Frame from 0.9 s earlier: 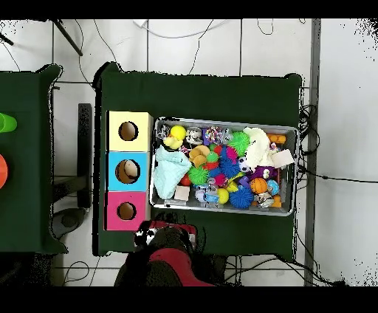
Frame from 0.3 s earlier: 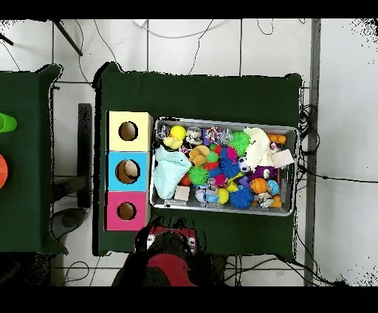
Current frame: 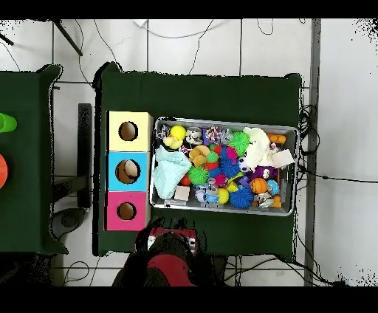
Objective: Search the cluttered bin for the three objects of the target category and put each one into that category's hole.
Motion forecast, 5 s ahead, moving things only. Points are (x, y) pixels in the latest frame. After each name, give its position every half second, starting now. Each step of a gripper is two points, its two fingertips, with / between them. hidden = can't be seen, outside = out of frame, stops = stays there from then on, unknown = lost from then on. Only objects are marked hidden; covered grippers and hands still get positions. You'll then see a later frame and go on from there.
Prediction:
gripper: (169, 218)/(185, 218) (169, 215)/(186, 215) (172, 202)/(188, 202) (175, 188)/(192, 188) (170, 227)/(188, 226) (144, 216)/(164, 215) (143, 164)/(163, 163) (147, 176)/(166, 175) (165, 182)/(184, 183) (192, 187)/(211, 186) (186, 192)/(205, 189)

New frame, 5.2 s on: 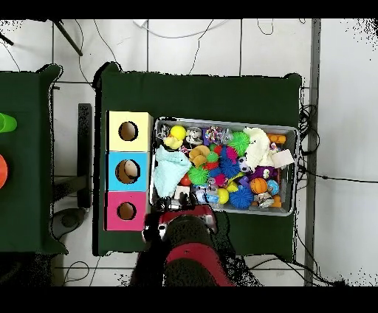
gripper: (173, 197)/(191, 193) (131, 206)/(148, 202) (132, 206)/(150, 202) (140, 201)/(158, 198) (150, 200)/(168, 198) (148, 225)/(167, 222) (155, 164)/(176, 162) (155, 182)/(175, 180) (149, 201)/(170, 198) (150, 157)/(171, 154) (153, 164)/(173, 161)

